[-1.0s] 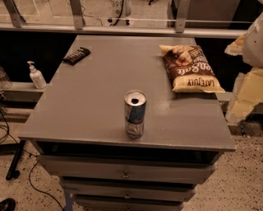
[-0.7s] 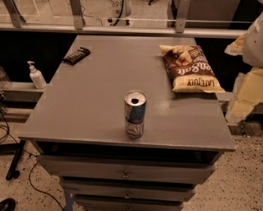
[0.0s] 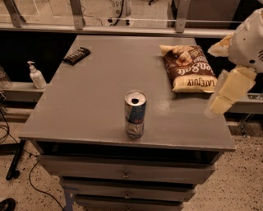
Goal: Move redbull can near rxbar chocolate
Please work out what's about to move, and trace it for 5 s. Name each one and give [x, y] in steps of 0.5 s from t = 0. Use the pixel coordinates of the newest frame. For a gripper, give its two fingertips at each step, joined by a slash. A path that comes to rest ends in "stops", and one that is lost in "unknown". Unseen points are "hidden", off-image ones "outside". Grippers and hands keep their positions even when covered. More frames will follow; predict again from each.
Red Bull can: [135, 114] [135, 114] [135, 114] [135, 114] [135, 108] [137, 92] [144, 63] [143, 59] [134, 40] [116, 28] [101, 26]
robot gripper with yellow fingers: [208, 115]/[210, 51] [179, 124]/[182, 61] [155, 140]/[157, 78] [135, 134]/[141, 90] [129, 117]/[136, 89] [130, 96]/[138, 75] [136, 66]/[145, 45] [134, 61]/[143, 41] [126, 43]/[134, 24] [108, 29]/[116, 14] [92, 26]/[101, 14]

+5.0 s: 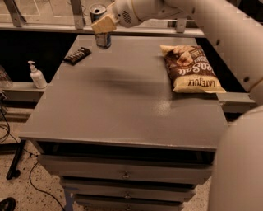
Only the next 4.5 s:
Red Bull can: [101, 26] [93, 33] [89, 37] [88, 39] [85, 40] [84, 42] [84, 44] stops
robot gripper with yellow fingers: [92, 26]/[101, 14] [84, 32]/[93, 20] [80, 36]/[88, 25] [79, 38]/[87, 27] [77, 39]/[85, 28] [75, 41]/[84, 30] [76, 42]/[84, 32] [76, 48]/[87, 31] [77, 53]/[96, 28] [94, 52]/[116, 26]

